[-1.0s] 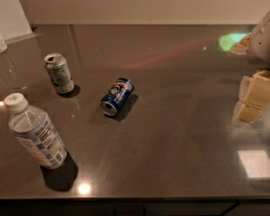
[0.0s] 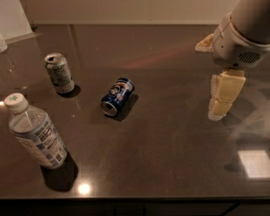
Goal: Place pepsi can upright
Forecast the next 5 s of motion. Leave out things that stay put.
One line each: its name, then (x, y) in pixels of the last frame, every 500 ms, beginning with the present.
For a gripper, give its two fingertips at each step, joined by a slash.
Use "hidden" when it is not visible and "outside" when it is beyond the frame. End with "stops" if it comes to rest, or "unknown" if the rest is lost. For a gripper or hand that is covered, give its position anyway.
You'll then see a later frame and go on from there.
blue Pepsi can: (117, 97) (117, 97) (117, 97) (117, 97) (117, 97) (117, 97) (117, 97) (117, 97) (117, 97) (117, 97) (118, 89)
robot gripper: (196, 49)/(213, 118) (167, 47)/(195, 110) (143, 45)/(180, 103) (123, 47)/(169, 99) (105, 52)/(159, 99) (92, 67)/(152, 102) (87, 80)/(149, 105) (86, 85)/(148, 107) (88, 87)/(147, 108) (100, 94)/(134, 108) (105, 87)/(128, 100)

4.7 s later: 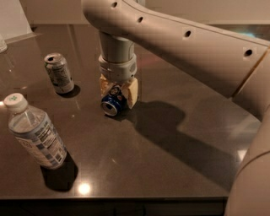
blue Pepsi can: (117, 97) (118, 85) (118, 74) (119, 66) (122, 65) (126, 68) (130, 73) (132, 76) (132, 78) (133, 80) (134, 82)
robot gripper: (104, 97)/(130, 108) (106, 82)/(128, 96) (107, 67)/(126, 84) (110, 58)/(124, 77) (115, 59)/(123, 77) (120, 63)/(123, 80) (124, 68)/(126, 84) (128, 70)/(127, 86) (129, 72)/(127, 87) (129, 74)/(128, 89) (132, 75)/(129, 91)

